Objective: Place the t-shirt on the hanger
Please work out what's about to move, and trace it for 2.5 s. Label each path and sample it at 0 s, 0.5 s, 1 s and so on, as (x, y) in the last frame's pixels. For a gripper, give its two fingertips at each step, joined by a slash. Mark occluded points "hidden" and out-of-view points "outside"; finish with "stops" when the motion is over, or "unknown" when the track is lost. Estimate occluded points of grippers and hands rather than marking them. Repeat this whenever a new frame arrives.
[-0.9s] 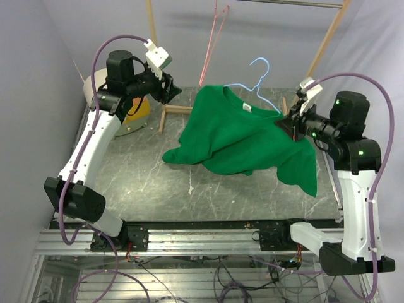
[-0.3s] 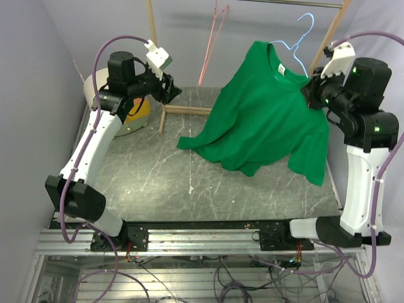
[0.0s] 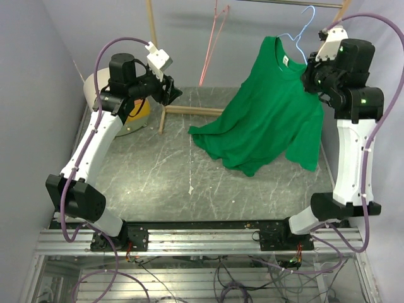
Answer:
green t-shirt: (268, 110) (271, 96) (275, 88) (272, 90) stops
light blue hanger: (295, 48) (307, 32) (313, 21) (313, 24) (313, 24) (311, 29)
robot's left gripper: (172, 81)/(182, 92) (172, 86)/(182, 97) (173, 88)/(182, 99) (172, 91)/(181, 101) (173, 94)/(182, 104) (172, 95)/(181, 106)
robot's right gripper: (303, 77)/(304, 77) (308, 64)/(309, 64) (319, 53)/(320, 53) (316, 54)/(318, 54) (317, 52)/(318, 52) (300, 67)/(320, 67)

